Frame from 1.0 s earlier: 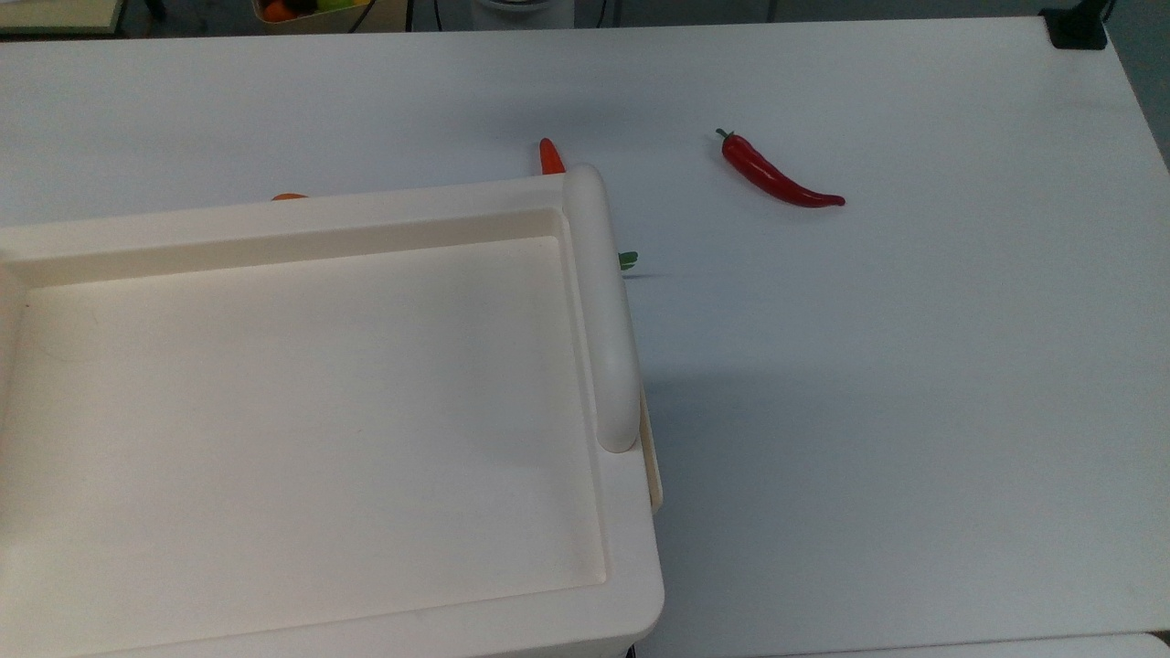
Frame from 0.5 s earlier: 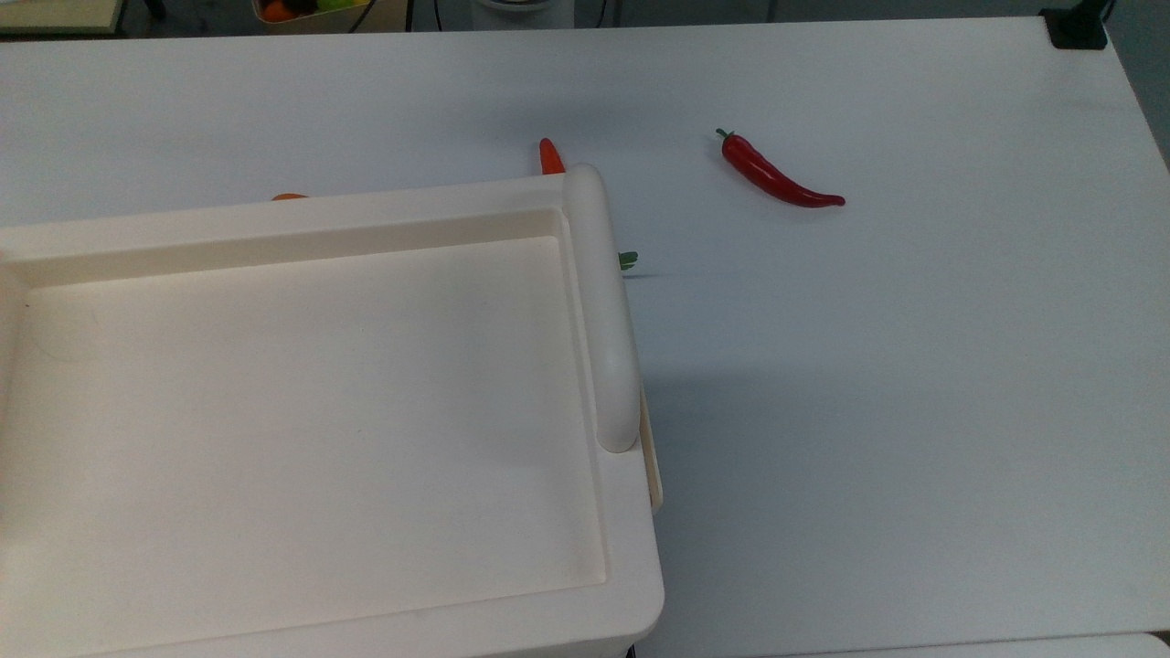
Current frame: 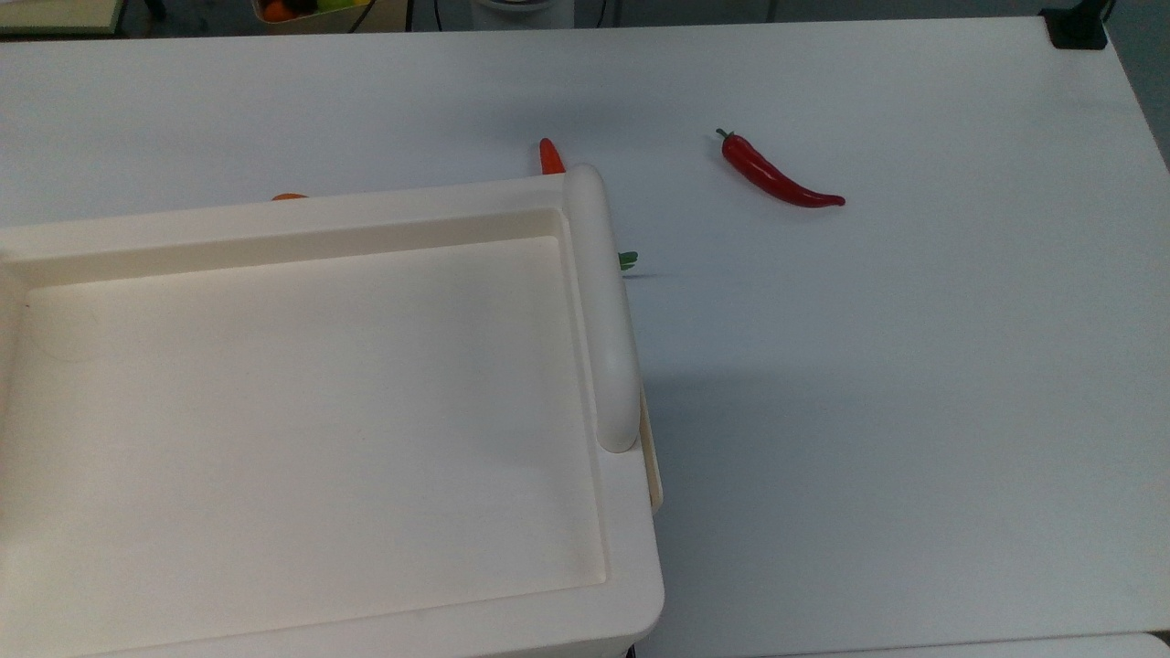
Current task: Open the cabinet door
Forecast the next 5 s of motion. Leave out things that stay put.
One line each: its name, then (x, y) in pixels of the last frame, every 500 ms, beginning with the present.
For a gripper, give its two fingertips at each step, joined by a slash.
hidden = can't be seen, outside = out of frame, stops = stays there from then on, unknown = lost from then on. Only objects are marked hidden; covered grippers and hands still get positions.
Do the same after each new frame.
gripper: outside outside outside outside (359, 13)/(459, 12) (342, 97)/(450, 95) (420, 215)/(529, 209) (463, 255)/(543, 252) (505, 274)/(525, 273) (505, 268)/(524, 267) (475, 182)/(493, 183)

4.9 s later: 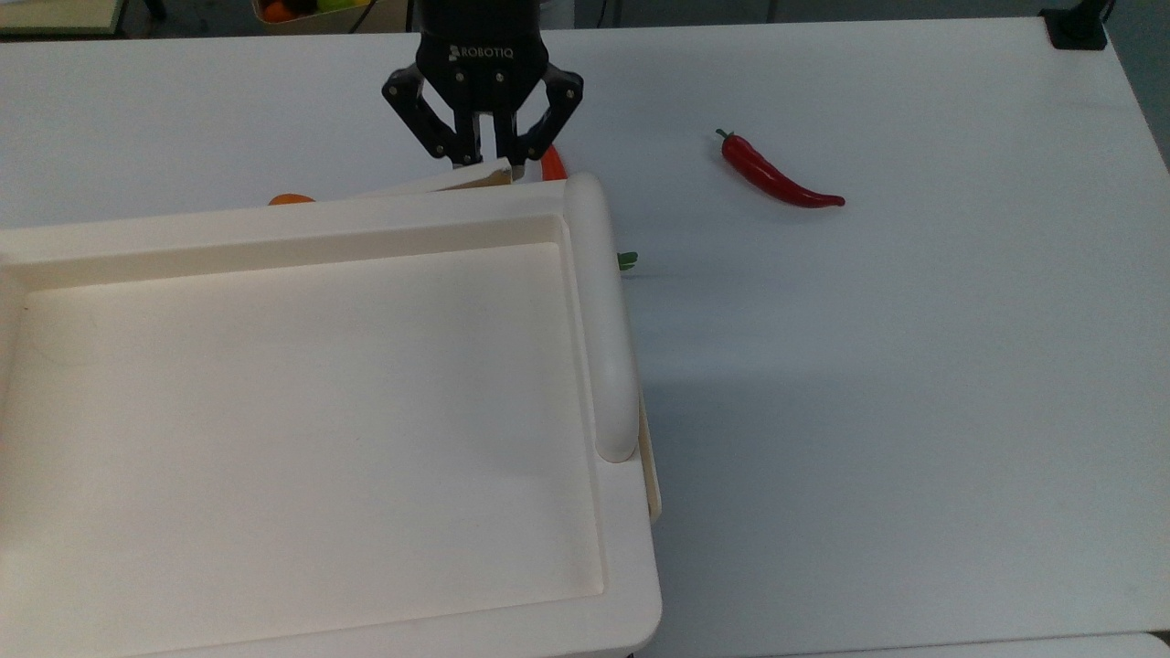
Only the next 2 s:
cream cabinet door: (336, 247) (303, 203) (260, 166) (220, 150) (188, 144)
gripper: (488, 211)/(506, 211) (396, 105)/(440, 109) (320, 25)/(421, 37) outside outside

